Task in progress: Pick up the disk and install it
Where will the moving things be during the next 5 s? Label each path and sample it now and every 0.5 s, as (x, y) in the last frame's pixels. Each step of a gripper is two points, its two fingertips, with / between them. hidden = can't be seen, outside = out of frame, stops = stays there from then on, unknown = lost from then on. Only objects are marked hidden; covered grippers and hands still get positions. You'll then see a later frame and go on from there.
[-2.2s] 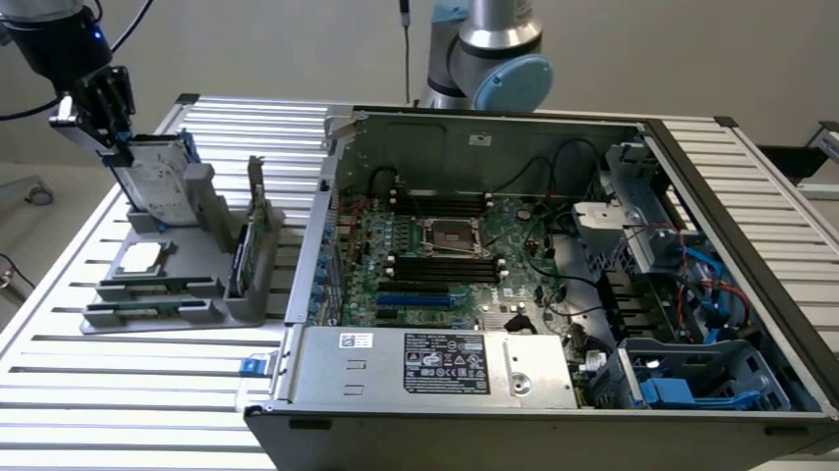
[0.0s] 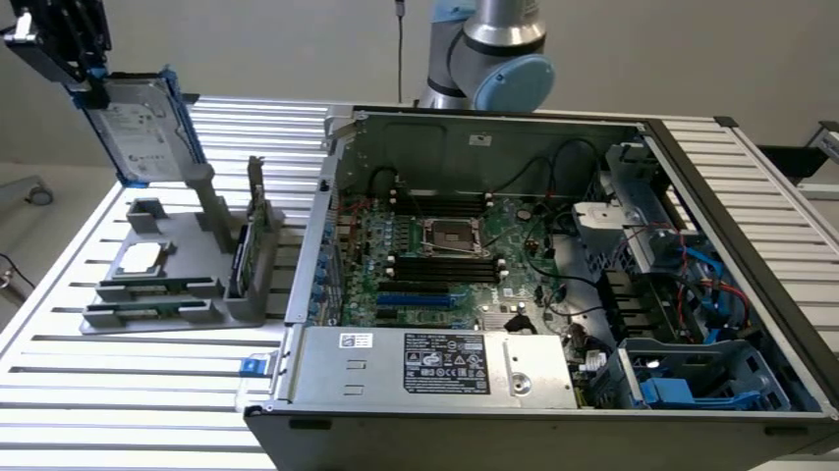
hard disk in blue caddy: (143, 130) (151, 114) (159, 98) (167, 82) (179, 71) (197, 69) (215, 66) (232, 64) (250, 62) (261, 67) (272, 72)
gripper: (107, 98)/(99, 108) (110, 80)/(101, 90) (119, 61)/(111, 71) (129, 43)/(121, 52) (140, 28)/(132, 37) (156, 20)/(148, 29) (174, 14)/(166, 23) (193, 13)/(186, 23) (213, 15)/(207, 24) (233, 17)/(227, 27) (244, 23)/(239, 33)

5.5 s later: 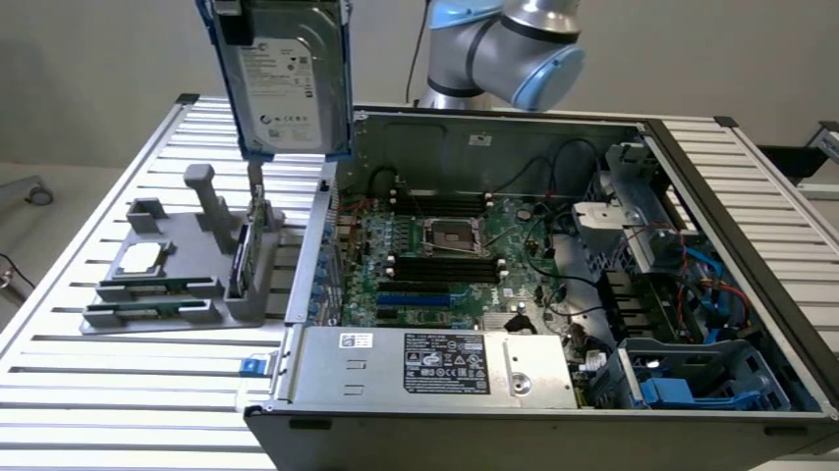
hard disk in blue caddy: (283, 77) (304, 85) (329, 90) (358, 96) (386, 102) (413, 107) (441, 112) (471, 119) (501, 125) (531, 131) (561, 138)
gripper: (246, 32)/(241, 43) (266, 38)/(262, 50) (292, 44)/(289, 56) (318, 48)/(316, 61) (345, 53)/(344, 66) (373, 59)/(374, 72) (401, 64)/(403, 77) (430, 70)/(434, 83) (460, 75)/(465, 90) (491, 82)/(498, 97) (523, 89)/(531, 104)

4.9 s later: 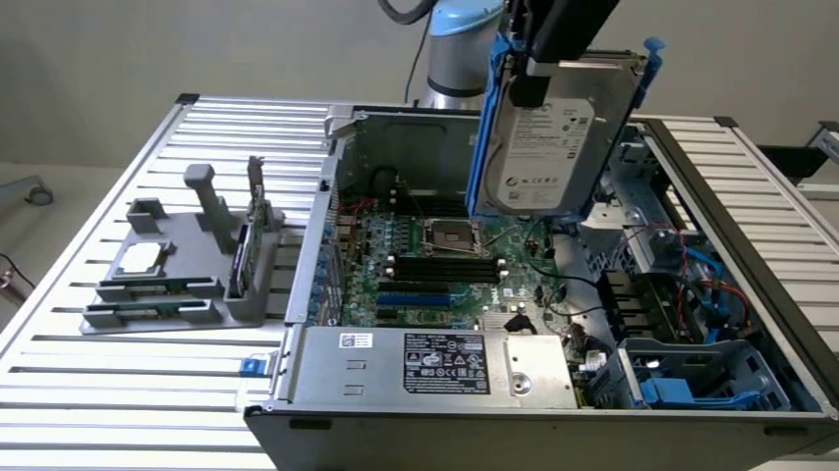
hard disk in blue caddy: (554, 136) (583, 149) (604, 165) (618, 187) (634, 211) (656, 235) (683, 256) (708, 262) (726, 269) (733, 277) (739, 286)
gripper: (516, 87)/(525, 103) (546, 97)/(556, 113) (566, 112)/(577, 130) (577, 133)/(589, 153) (591, 156)/(605, 179) (609, 182)/(625, 208) (641, 198)/(660, 225) (680, 204)/(702, 231) (710, 211)/(734, 239) (725, 220)/(749, 249) (738, 230)/(762, 259)

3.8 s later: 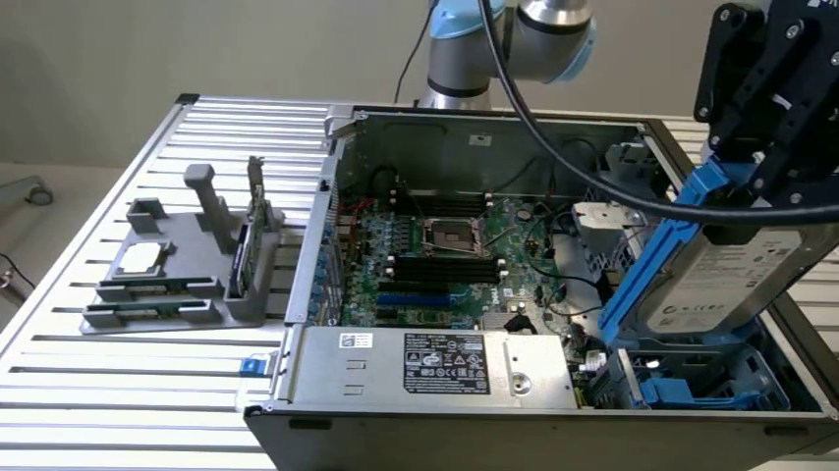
hard disk in blue caddy: (724, 266) (730, 274) (737, 283) (743, 291) (746, 295) stops
gripper: (701, 208)/(724, 236) (720, 217)/(744, 245) (733, 227)/(757, 256) (741, 236)/(765, 265) (738, 244)/(762, 273) (740, 248)/(763, 276) stops

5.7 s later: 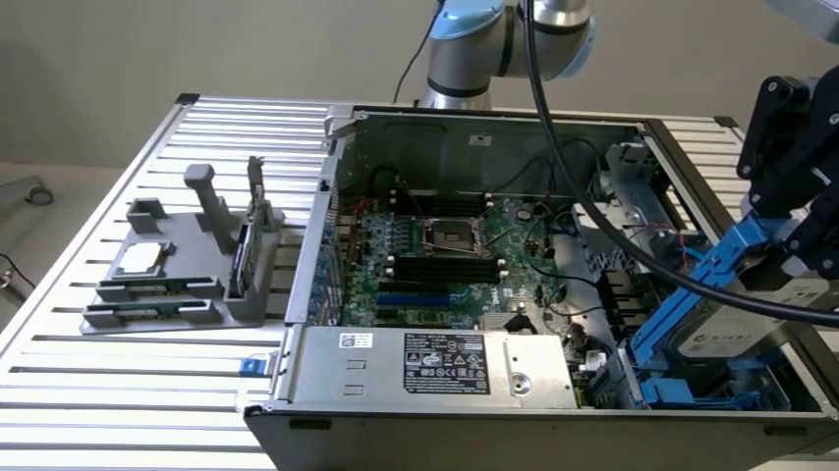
gripper: (738, 252)/(759, 281) (736, 255)/(756, 284) (733, 257)/(752, 286) (731, 261)/(750, 290) (730, 261)/(749, 290) (728, 260)/(747, 289) stops

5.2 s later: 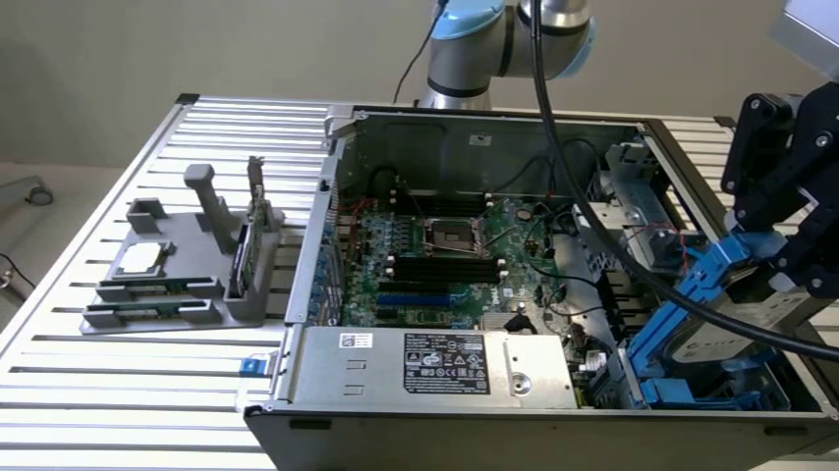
hard disk in blue caddy: (734, 310) (733, 308) (733, 307) (733, 307) (734, 307) (738, 305) (742, 301) (746, 297) (753, 295) (758, 296) (760, 305)
gripper: (722, 264)/(744, 293) (721, 261)/(742, 290) (721, 259)/(742, 288) (721, 259)/(742, 288) (723, 259)/(744, 289) (727, 257)/(748, 286) (734, 250)/(755, 280) (738, 251)/(760, 281) (752, 242)/(775, 273) (757, 247)/(780, 278) (759, 255)/(782, 287)

